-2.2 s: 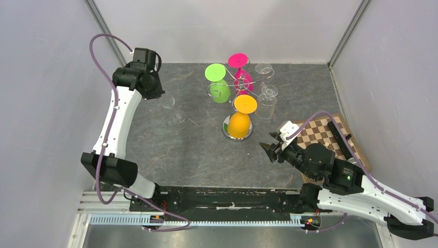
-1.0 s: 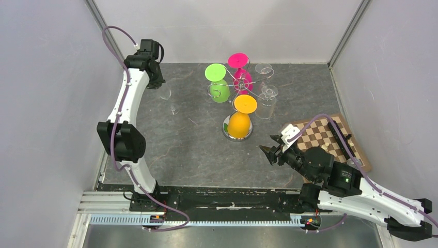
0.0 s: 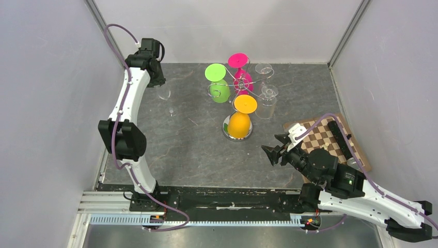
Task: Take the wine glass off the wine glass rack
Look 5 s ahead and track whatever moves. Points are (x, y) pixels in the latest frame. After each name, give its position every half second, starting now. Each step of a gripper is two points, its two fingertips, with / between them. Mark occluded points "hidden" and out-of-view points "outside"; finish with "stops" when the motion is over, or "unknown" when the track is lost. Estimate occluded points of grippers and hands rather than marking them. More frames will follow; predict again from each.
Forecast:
green wine glass: (218, 83) (218, 83) (218, 83) (218, 83) (218, 83) (218, 83) (216, 82) (214, 81) (213, 78) (214, 74) (220, 75)
robot's left gripper: (154, 86)/(158, 85) (151, 80)/(160, 78) (169, 79)/(180, 77) (195, 80)/(203, 75) (204, 78)/(210, 73) (207, 75)/(209, 73) (209, 74)/(209, 74) (210, 73)/(210, 73) (208, 71)/(208, 71) (207, 64)/(207, 64) (216, 63)/(216, 63)
robot's right gripper: (261, 145)/(273, 135) (263, 143)/(279, 132) (260, 142)/(278, 130) (264, 144)/(282, 133) (265, 146)/(283, 135) stops

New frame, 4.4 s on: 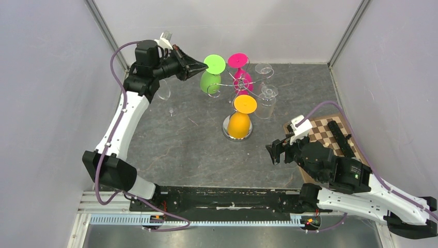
green wine glass: (213, 74) (219, 75) (223, 77) (214, 83) (197, 81) (193, 90) (198, 111) (209, 140) (223, 159) (229, 161) (230, 157)
robot's left gripper: (206, 66)/(206, 66) (213, 63)/(213, 63) (218, 68)/(218, 68) (210, 75)/(210, 75) (196, 76)/(196, 76) (189, 84)/(189, 84) (195, 115)/(195, 115) (204, 149)/(204, 149) (222, 168)/(222, 168) (229, 177)/(229, 177) (235, 179)/(235, 179)
robot's right gripper: (266, 145)/(284, 135) (268, 144)/(286, 135) (268, 145)/(286, 136) (266, 146)/(284, 137) (264, 147)/(282, 138) (264, 144)/(283, 135) (263, 147)/(280, 136) (256, 154)/(272, 142) (251, 159)/(265, 149) (243, 160)/(257, 152) (237, 165)/(250, 157)

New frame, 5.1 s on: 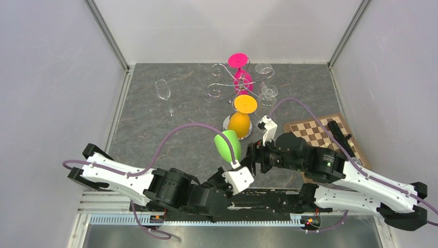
robot's left gripper: (236, 179)/(236, 179) (236, 178)/(236, 178) (234, 177)/(234, 177) (228, 174)/(230, 177) (224, 171)/(231, 183) (224, 163)/(233, 176) (220, 151)/(230, 160) (209, 141)/(219, 143) (205, 145)/(213, 142) (208, 149)/(214, 146) (211, 149)/(212, 148)
robot's right gripper: (235, 167)/(248, 159) (233, 168)/(242, 163) (230, 166)/(231, 165) (228, 166)/(229, 165) (233, 169)/(233, 169) (242, 165)/(242, 165) (246, 161)/(246, 160) (248, 159)/(248, 158) (249, 158)/(249, 157) (245, 156)/(245, 155) (240, 156)/(241, 155)

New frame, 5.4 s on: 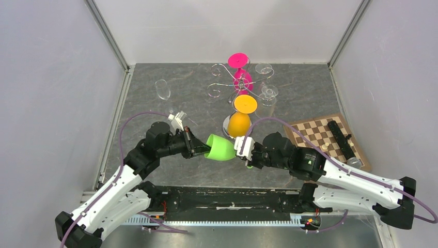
green wine glass: (227, 149) (214, 143) (201, 135) (186, 124) (178, 120) (169, 116) (161, 113) stops
robot's left gripper: (211, 149)/(211, 149) (203, 146)/(203, 146) (182, 133)/(182, 133) (173, 121)/(173, 121) (156, 113)/(156, 113) (150, 110)/(150, 110) (148, 111)/(148, 111) (148, 111)/(148, 111) (145, 113)/(152, 110) (142, 110)/(155, 104) (170, 112)/(185, 111)
robot's right gripper: (240, 155)/(240, 154) (241, 153)/(244, 144) (249, 151)/(254, 139) (253, 153)/(261, 140) (255, 158)/(264, 145) (256, 161)/(265, 148) (256, 161)/(265, 148) (256, 161)/(266, 147) (255, 159)/(267, 144) (257, 147)/(275, 133) (257, 131)/(278, 119)

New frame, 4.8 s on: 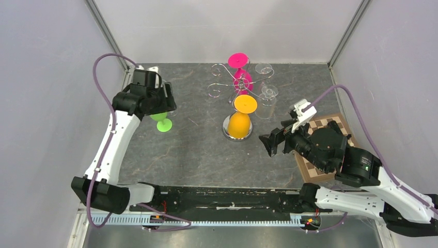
orange wine glass: (242, 116) (242, 116) (242, 116) (242, 116) (242, 116) (244, 115) (246, 114) (245, 115) (241, 114) (241, 110) (246, 104)
robot's left gripper: (160, 110)/(174, 107) (177, 117)/(191, 117) (188, 131)/(199, 134) (192, 139)/(202, 142) stops
robot's right gripper: (259, 135)/(279, 122) (251, 118)/(270, 111) (255, 105)/(268, 106) (251, 104)/(260, 107) (252, 102)/(259, 105) (254, 101)/(255, 102) (255, 100)/(255, 100) (251, 102)/(251, 102) (246, 100)/(246, 100) (246, 96)/(246, 96) (254, 91)/(254, 91)

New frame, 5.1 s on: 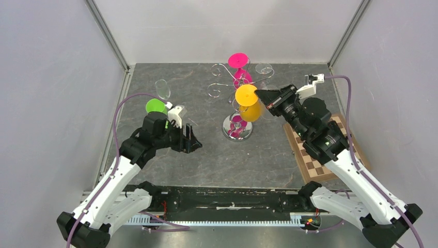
orange wine glass: (248, 103) (253, 109) (254, 115) (255, 122) (249, 129) (240, 132) (228, 129) (217, 126) (209, 126) (206, 125) (206, 122)
robot's left gripper: (191, 141)/(201, 145) (190, 141)/(200, 144) (192, 136)/(203, 140) (195, 136)/(205, 138) (197, 138)/(205, 136) (202, 138)/(208, 132) (208, 138)/(213, 131) (210, 141)/(214, 133) (210, 141)/(213, 135) (210, 140)/(211, 138) (210, 141)/(210, 141)
robot's right gripper: (258, 90)/(258, 90) (262, 96)/(262, 97) (265, 103)/(265, 103) (266, 112)/(266, 112) (256, 122)/(256, 122) (246, 127)/(246, 127) (229, 137)/(229, 137) (221, 138)/(221, 138) (210, 147)/(210, 147) (205, 146)/(205, 145) (203, 150)/(204, 143)

